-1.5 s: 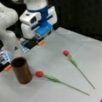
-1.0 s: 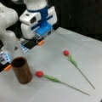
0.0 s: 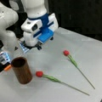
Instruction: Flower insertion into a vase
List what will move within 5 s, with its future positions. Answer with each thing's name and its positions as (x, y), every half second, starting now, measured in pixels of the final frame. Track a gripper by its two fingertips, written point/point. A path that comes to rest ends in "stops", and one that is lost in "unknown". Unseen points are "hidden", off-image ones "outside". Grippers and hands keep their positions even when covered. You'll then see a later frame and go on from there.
red tulip: (61, 83) (61, 83) (61, 83) (61, 83) (61, 83) (61, 83) (61, 83) (61, 83) (62, 82) (60, 73) (57, 64)
gripper: (41, 49)/(51, 40) (51, 61)/(61, 52) (56, 65)/(66, 55) (55, 72)/(65, 62) (56, 78)/(65, 69) (55, 82)/(64, 73) (56, 84)/(64, 75) (58, 87)/(66, 78) (61, 84)/(64, 81) (62, 80)/(62, 80) (58, 66)/(59, 66)

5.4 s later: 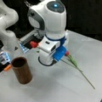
red tulip: (55, 57) (50, 42) (45, 28) (28, 26) (6, 30) (0, 33) (0, 37) (0, 40) (0, 46) (0, 43) (2, 44)
gripper: (55, 58)/(56, 57) (49, 41)/(50, 40) (44, 29)/(44, 28) (29, 26)/(30, 25) (6, 32)/(6, 32) outside outside outside outside outside outside

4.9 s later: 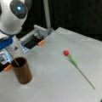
red tulip: (1, 43) (4, 47) (6, 50) (8, 53) (10, 55) stops
gripper: outside (2, 45)/(2, 44) (7, 52)/(8, 52) (12, 56)/(14, 54) (13, 57)/(24, 49) (24, 55)/(35, 46) (41, 46)/(50, 40) (54, 49)/(63, 42) (63, 51)/(72, 44) (66, 55)/(74, 48) (70, 60)/(78, 52)

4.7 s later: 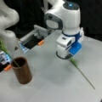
red tulip: (78, 69) (78, 69) (78, 69) (78, 69) (78, 69) (78, 69) (78, 69) (77, 67) (76, 64) (73, 56) (68, 48)
gripper: (67, 57)/(76, 50) (71, 61)/(79, 53) (73, 63)/(80, 55) (72, 66)/(79, 58) (72, 70)/(79, 62) (74, 74)/(81, 66) (76, 74)/(81, 68) (78, 73)/(80, 71) (79, 69)/(79, 69) (75, 59)/(76, 59) (70, 51)/(71, 51)

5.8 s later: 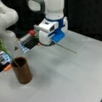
red tulip: (52, 42) (45, 39) (33, 38) (27, 38) (15, 36) (5, 35) (3, 35) stops
gripper: (54, 44)/(55, 44) (48, 42)/(49, 42) (35, 41)/(36, 40) (30, 41)/(30, 41) (20, 39)/(21, 39) (8, 39)/(9, 39) stops

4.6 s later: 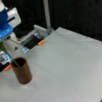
red tulip: (3, 35) (3, 35) (3, 35) (3, 35) (3, 35) (3, 36) (3, 36) (3, 37) (3, 39) (2, 41) (2, 41)
gripper: (8, 39)/(8, 39) (8, 39)/(8, 39) (8, 39)/(8, 39) (8, 39)/(8, 39) (8, 39)/(8, 39) (8, 41)/(9, 41) (7, 40)/(7, 40) (5, 40)/(6, 39) (4, 42)/(5, 41) (1, 41)/(2, 41) (3, 42)/(3, 42)

